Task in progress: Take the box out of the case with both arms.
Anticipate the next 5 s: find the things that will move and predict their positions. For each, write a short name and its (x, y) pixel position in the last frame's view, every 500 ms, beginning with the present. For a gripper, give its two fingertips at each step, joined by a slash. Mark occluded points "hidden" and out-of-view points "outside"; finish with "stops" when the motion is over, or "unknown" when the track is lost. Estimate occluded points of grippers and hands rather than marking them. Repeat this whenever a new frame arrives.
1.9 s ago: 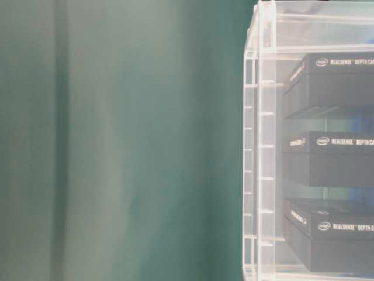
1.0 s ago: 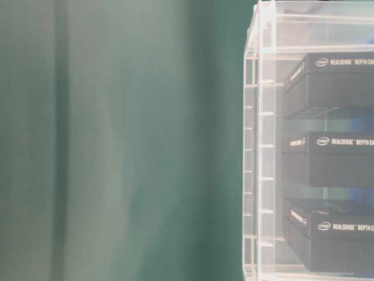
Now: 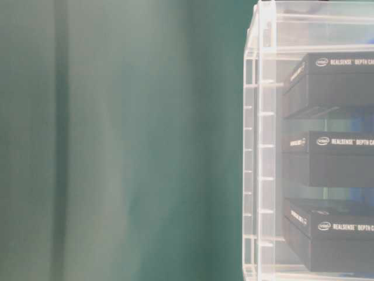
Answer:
right gripper: outside outside outside outside outside outside outside outside outside (184, 0)/(190, 0) (185, 62)/(192, 12)

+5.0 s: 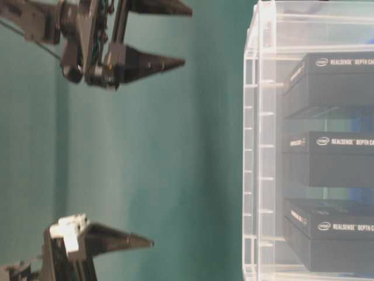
left gripper: (153, 244)/(161, 280) (165, 203)/(174, 252) (170, 193)/(179, 242) (176, 189)/(185, 238) (178, 188)/(186, 237) (178, 187)/(186, 237) (178, 188)/(186, 238) (179, 190)/(186, 240) (192, 193)/(198, 243) (212, 197)/(218, 246) (233, 200)/(237, 250)
right gripper: (185, 62)/(192, 12) (186, 112)/(195, 62) (189, 118)/(197, 69) (189, 122)/(198, 73) (191, 123)/(200, 74) (192, 123)/(200, 74) (192, 123)/(200, 74) (192, 123)/(200, 74) (203, 123)/(211, 73) (223, 122)/(229, 71) (242, 121)/(247, 68)

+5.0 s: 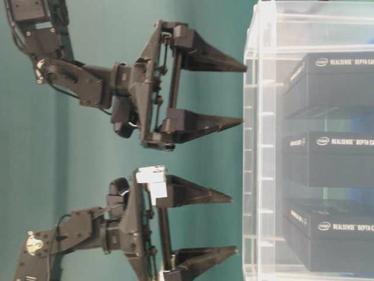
black RealSense camera box: (339, 85) (339, 85) (339, 86) (339, 87) (339, 87) (340, 84) (313, 86) (286, 89) (212, 86) (152, 83) (134, 81)
black RealSense camera box: (340, 234) (340, 234) (340, 234) (340, 234) (340, 234) (340, 236) (312, 230) (284, 224) (207, 224) (139, 232) (118, 237)
left gripper: (233, 200)/(237, 250) (263, 198)/(267, 250) (284, 200)/(287, 254) (301, 202)/(303, 258) (302, 203)/(304, 257) (303, 205)/(305, 253) (280, 200)/(280, 248) (257, 194)/(256, 242) (180, 194)/(181, 242) (116, 203)/(118, 253) (97, 209)/(98, 261)
right gripper: (243, 121)/(247, 68) (274, 121)/(277, 67) (288, 120)/(292, 68) (297, 119)/(301, 70) (297, 118)/(301, 70) (303, 113)/(306, 66) (278, 116)/(282, 69) (253, 120)/(257, 72) (184, 114)/(189, 68) (126, 108)/(132, 62) (108, 107)/(114, 60)

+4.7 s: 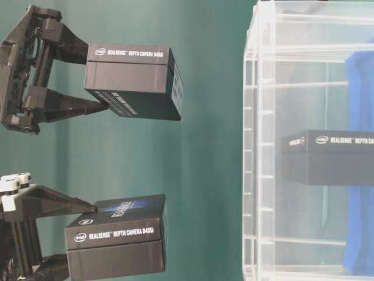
black RealSense camera box: (134, 81) (134, 81) (134, 81) (134, 81) (134, 81) (134, 81) (123, 79) (93, 34) (79, 13) (72, 3) (71, 3)
black RealSense camera box: (118, 237) (118, 238) (119, 238) (119, 238) (119, 238) (119, 238) (116, 248) (92, 271) (82, 279) (79, 280) (79, 280)
left gripper: (96, 209)/(98, 261) (97, 209)/(98, 261) (97, 210)/(99, 261) (97, 210)/(99, 261) (97, 210)/(99, 261) (97, 210)/(99, 261) (93, 215)/(94, 273) (58, 251)/(58, 280) (31, 270)/(31, 280) (10, 280)/(10, 280) (9, 280)/(9, 280)
right gripper: (108, 107)/(115, 60) (108, 107)/(114, 60) (107, 107)/(113, 60) (107, 107)/(113, 60) (107, 107)/(113, 60) (107, 107)/(113, 60) (95, 108)/(100, 56) (54, 78)/(61, 13) (33, 60)/(41, 0) (21, 50)/(29, 0) (20, 50)/(28, 0)

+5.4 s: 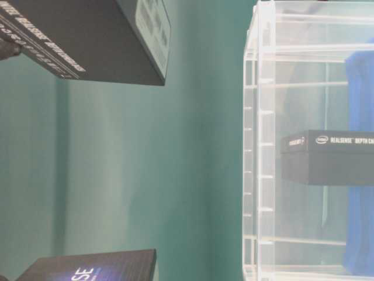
black RealSense camera box: (71, 3) (71, 3) (185, 8) (299, 13) (354, 35) (372, 47) (372, 47) hidden hidden hidden hidden
left gripper: (9, 280)/(9, 280) (9, 280)/(9, 280) (128, 280)/(127, 280) (248, 280)/(245, 280) (338, 280)/(337, 280) (373, 280)/(373, 280) (373, 280)/(373, 280) (373, 274)/(373, 280) (373, 269)/(373, 280) (331, 271)/(331, 280) (165, 258)/(168, 280)
right gripper: (20, 50)/(28, 0) (20, 50)/(28, 0) (126, 55)/(132, 0) (231, 60)/(237, 0) (331, 58)/(333, 0) (373, 55)/(373, 0) (373, 56)/(373, 0) (373, 60)/(373, 0) (373, 63)/(373, 0) (309, 53)/(314, 0) (166, 45)/(172, 0)

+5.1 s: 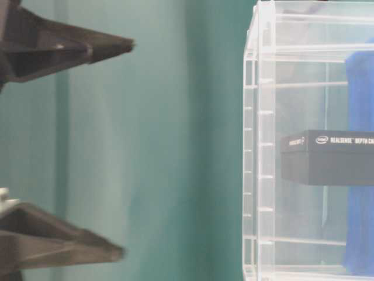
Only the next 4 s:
left gripper: (124, 253)/(129, 280) (96, 253)/(102, 280) (96, 254)/(102, 280) (96, 254)/(102, 280) (96, 254)/(102, 280) (96, 254)/(102, 280) outside outside outside
right gripper: (134, 44)/(140, 0) (119, 44)/(126, 0) (119, 44)/(126, 0) (119, 44)/(126, 0) (119, 44)/(126, 0) (119, 44)/(126, 0) outside outside outside

